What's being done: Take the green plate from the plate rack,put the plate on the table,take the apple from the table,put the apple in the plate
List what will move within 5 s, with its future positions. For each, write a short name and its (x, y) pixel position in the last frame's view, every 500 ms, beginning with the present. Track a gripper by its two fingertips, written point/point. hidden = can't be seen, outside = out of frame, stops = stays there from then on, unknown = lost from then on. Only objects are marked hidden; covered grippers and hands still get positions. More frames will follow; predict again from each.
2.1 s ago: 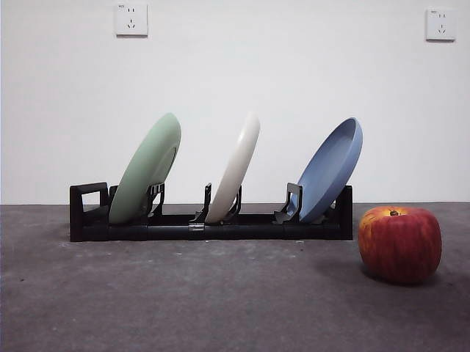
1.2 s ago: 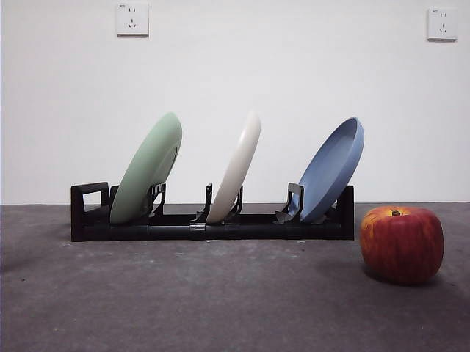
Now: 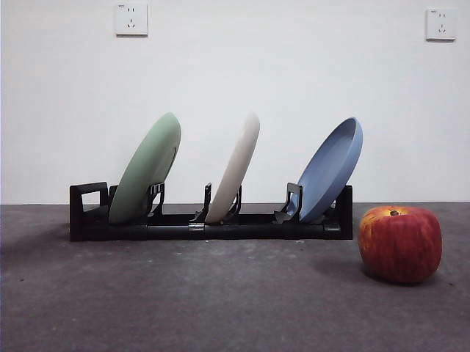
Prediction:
green plate: (145, 169) (145, 169) (145, 169) (145, 169) (145, 169) (145, 169) (149, 125) (150, 59) hidden (140, 127) (154, 251)
left gripper: outside outside (104, 38)/(150, 11) (139, 89)/(186, 64) (142, 125)/(190, 107) (156, 123)/(180, 120) (171, 82)/(180, 85) (173, 17)/(181, 21) outside (189, 88)/(199, 97) (204, 249)/(220, 264)

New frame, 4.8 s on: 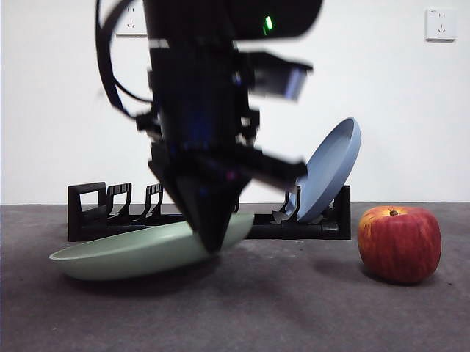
green plate: (152, 247) (157, 259) (159, 263) stops
red apple: (399, 244) (399, 244) (399, 244) (399, 244) (399, 244) (399, 244) (379, 223) (280, 118) (194, 99) (159, 189) (164, 231)
left gripper: (203, 241)/(214, 254) (204, 263)/(230, 282) outside outside outside outside outside outside outside outside outside
right gripper: outside outside outside outside (436, 110)/(469, 106) (387, 185)/(453, 180) (334, 223)/(417, 224) (245, 105)/(313, 129) (163, 85)/(225, 109) (126, 188)/(192, 187) (130, 233)/(197, 225)

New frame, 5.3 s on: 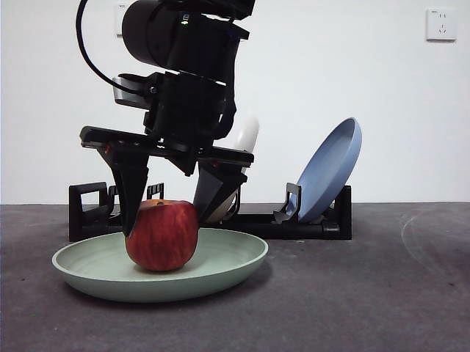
right gripper: (127, 237)/(195, 228) (119, 226)/(206, 223) (140, 110)/(221, 118) (189, 0)/(266, 5) outside outside outside outside outside outside outside

